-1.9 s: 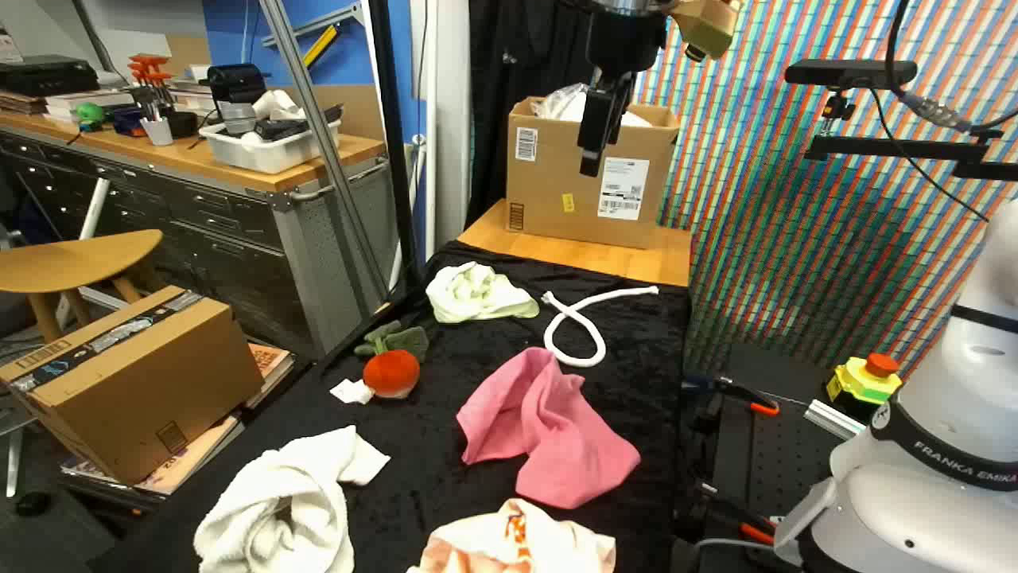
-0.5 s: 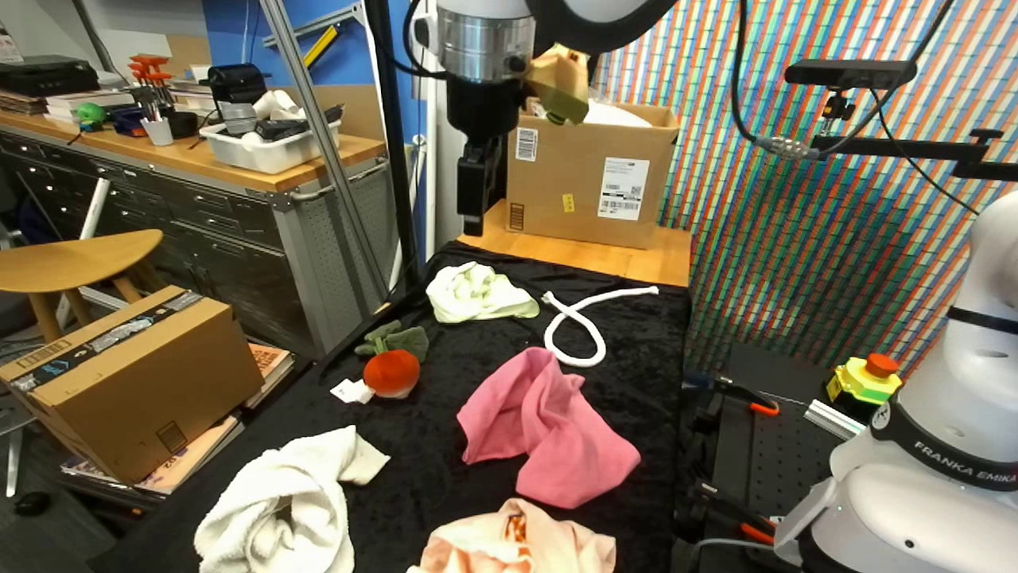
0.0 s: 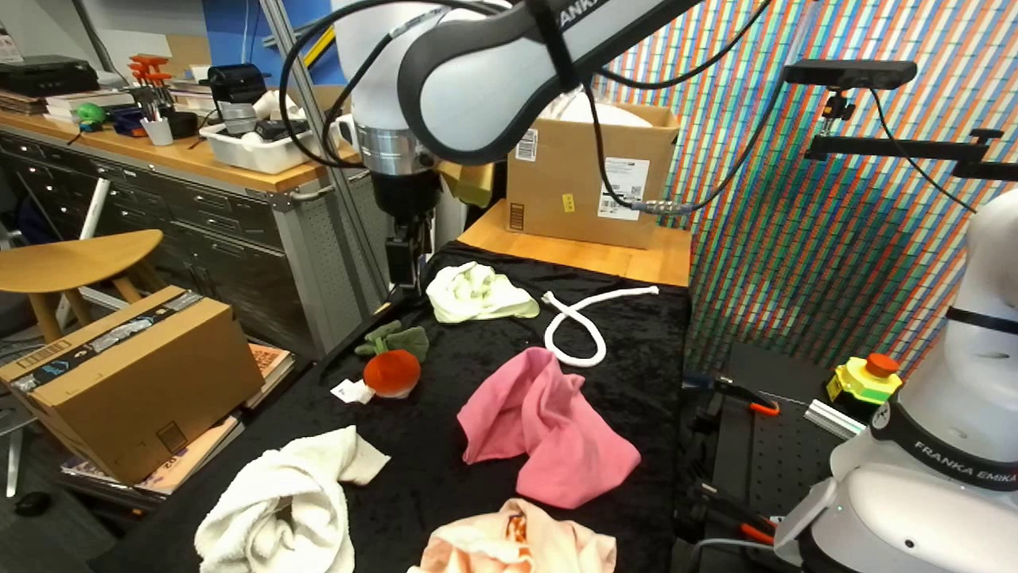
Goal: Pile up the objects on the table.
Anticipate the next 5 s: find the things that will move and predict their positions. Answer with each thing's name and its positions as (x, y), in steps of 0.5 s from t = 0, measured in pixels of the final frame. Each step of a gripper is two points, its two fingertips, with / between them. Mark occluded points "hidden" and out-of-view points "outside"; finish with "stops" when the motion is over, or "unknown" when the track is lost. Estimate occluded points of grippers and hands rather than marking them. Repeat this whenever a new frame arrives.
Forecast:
red plush radish with green leaves: (390, 363) (390, 363) (389, 364) (387, 368) (387, 370) (387, 369) (389, 340) (433, 293) (517, 261) (562, 287) (573, 302)
gripper: (423, 252)/(412, 293) (396, 297)/(383, 339) (397, 325)/(380, 366) (396, 339)/(375, 378) (397, 353)/(377, 387) (394, 368)/(386, 381) (387, 347)/(382, 355) (434, 274)/(429, 281) (525, 255)/(521, 260) (575, 283)/(570, 288) (579, 298)/(573, 302)

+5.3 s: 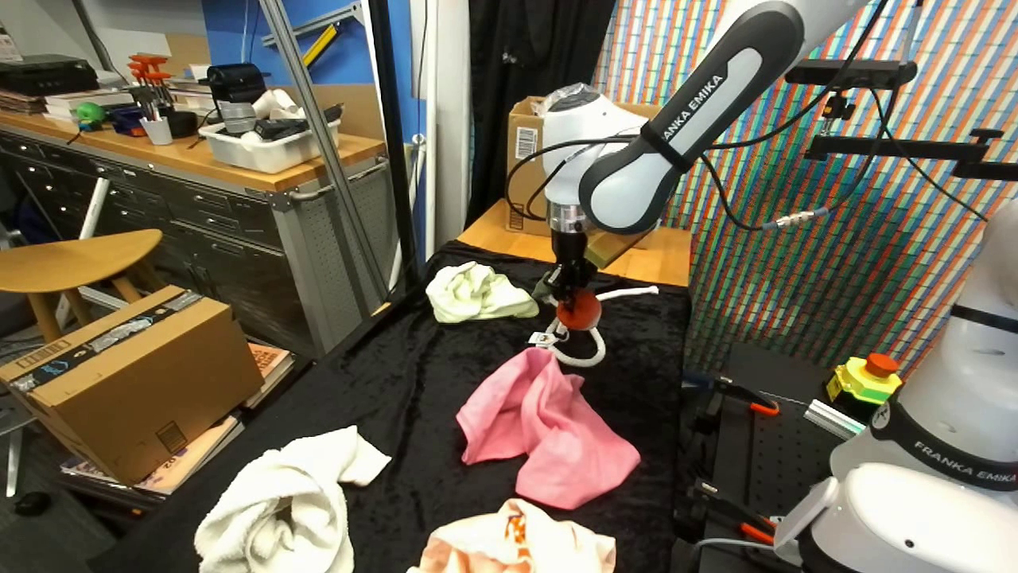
gripper: (578, 301)/(571, 307) (582, 291)/(558, 312) (559, 245)/(533, 272) (505, 205)/(489, 233) (482, 233)/(469, 260) (484, 265)/(471, 290) (478, 280)/(467, 304) (473, 280)/(460, 305) (474, 290)/(461, 312) (469, 296)/(464, 304) (469, 286)/(467, 289)

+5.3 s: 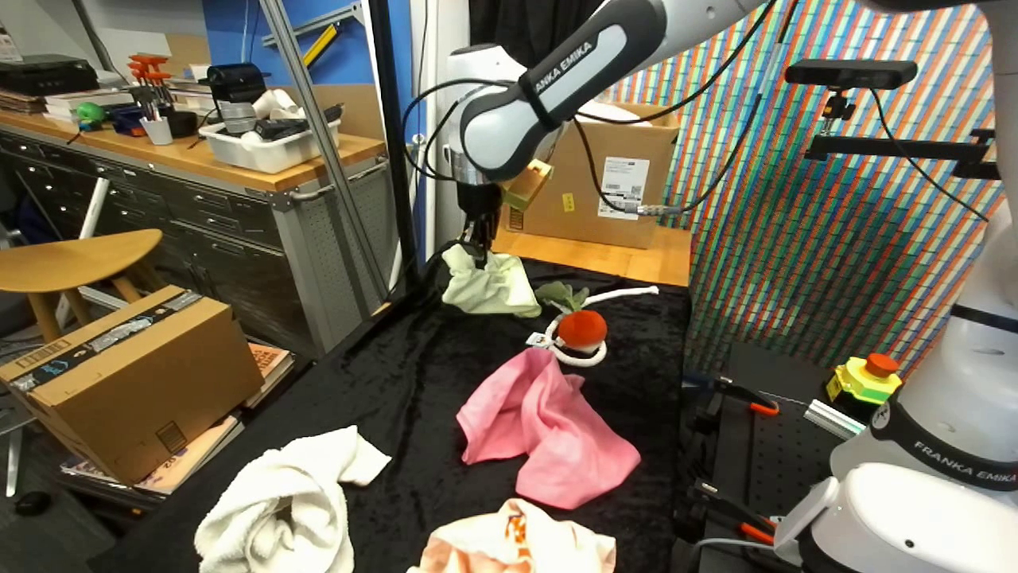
light green cloth: (488, 285) (512, 262) (549, 236) (577, 248) (573, 273) (566, 293) stops
gripper: (485, 264)/(483, 266) (523, 217)/(522, 219) (569, 187)/(568, 189) (600, 200)/(598, 203) (599, 231)/(596, 233) (587, 251)/(580, 257) (581, 232)/(557, 252) (540, 219)/(517, 251) (477, 254)/(465, 298) (416, 303)/(409, 357) (376, 358)/(369, 419)

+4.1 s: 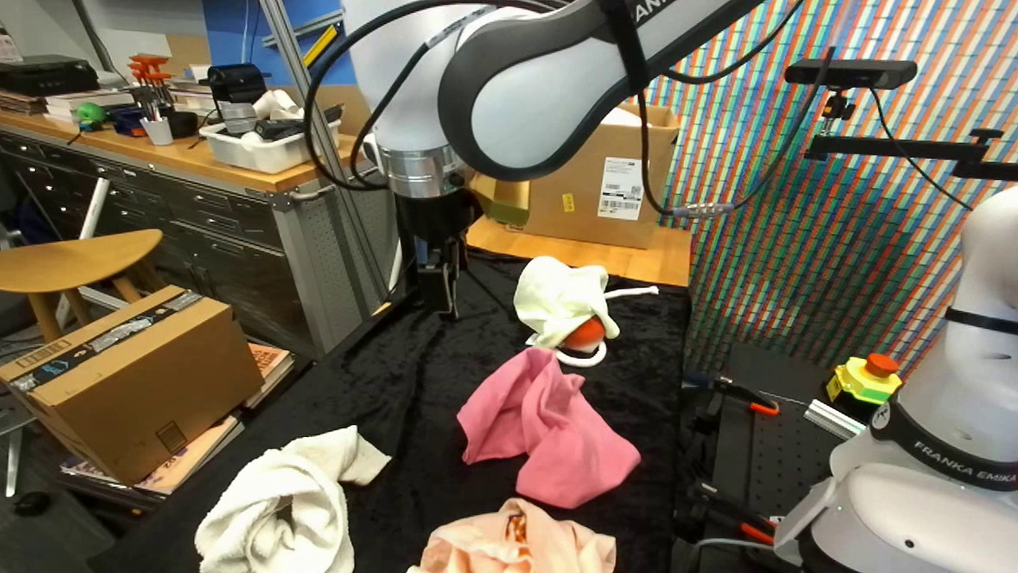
white towel: (286, 509) (286, 509) (286, 509) (286, 509) (286, 509) (286, 509) (286, 509) (286, 509) (290, 506) (315, 470) (367, 407)
gripper: (459, 267)/(450, 314) (402, 318)/(395, 374) (368, 371)/(360, 434) (338, 416)/(324, 487) (322, 449)/(296, 522) (325, 458)/(298, 528) (314, 465)/(289, 525) (311, 485)/(303, 505) (317, 474)/(316, 479) (343, 380)/(341, 384) (406, 276)/(404, 279)

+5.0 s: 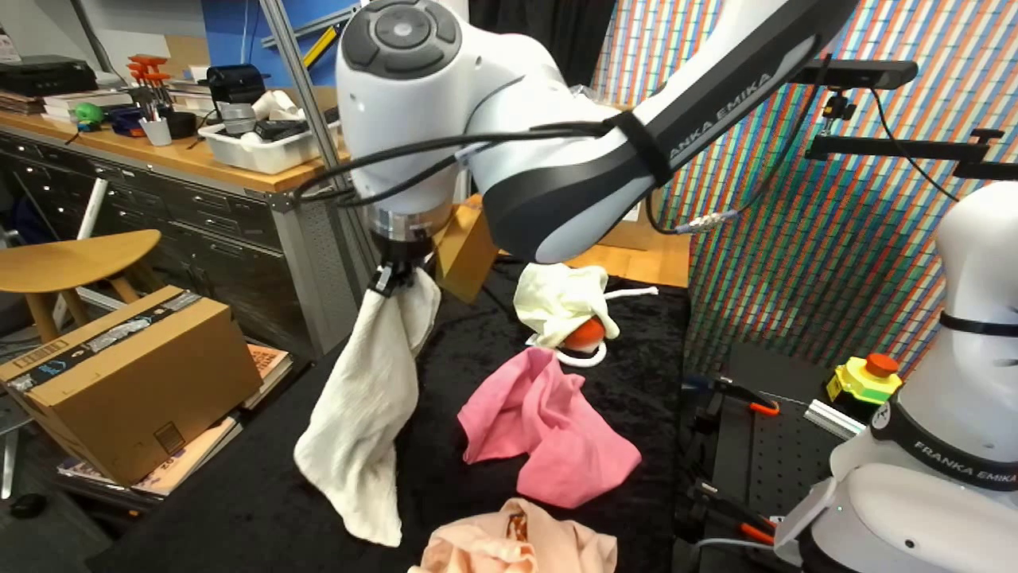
white towel: (367, 407) (430, 333) (492, 259) (534, 222) (545, 263) (546, 290) stops
gripper: (406, 276)/(404, 279) (477, 185)/(475, 188) (530, 144)/(527, 146) (569, 129)/(566, 131) (594, 135)/(580, 143) (600, 137)/(564, 161) (560, 187)/(531, 222) (537, 271)/(526, 312) (530, 309)/(543, 349) (512, 338)/(545, 372) (503, 355)/(543, 384)

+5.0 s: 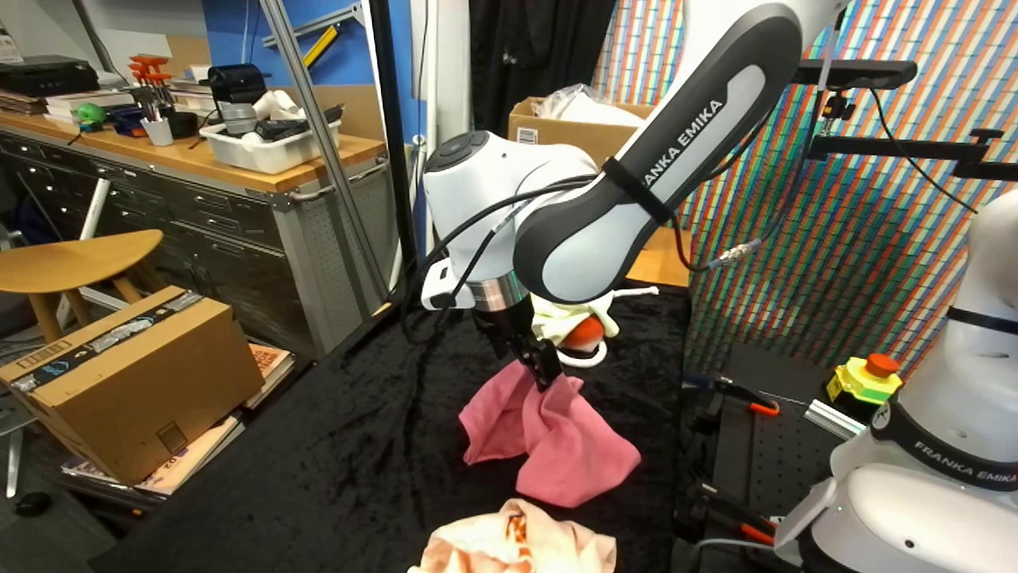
pink cloth: (547, 433) (543, 428) (539, 423) (529, 418) (523, 392) (518, 360) (528, 304) (540, 265) (540, 268) (532, 283) (523, 298)
gripper: (503, 355)/(543, 384) (509, 364)/(547, 391) (504, 363)/(526, 387) (501, 366)/(504, 372) (505, 337)/(505, 338) (520, 278)/(520, 279) (543, 218)/(542, 219) (573, 180)/(572, 180) (575, 183)/(565, 187) (572, 179)/(537, 193) (545, 181)/(506, 204)

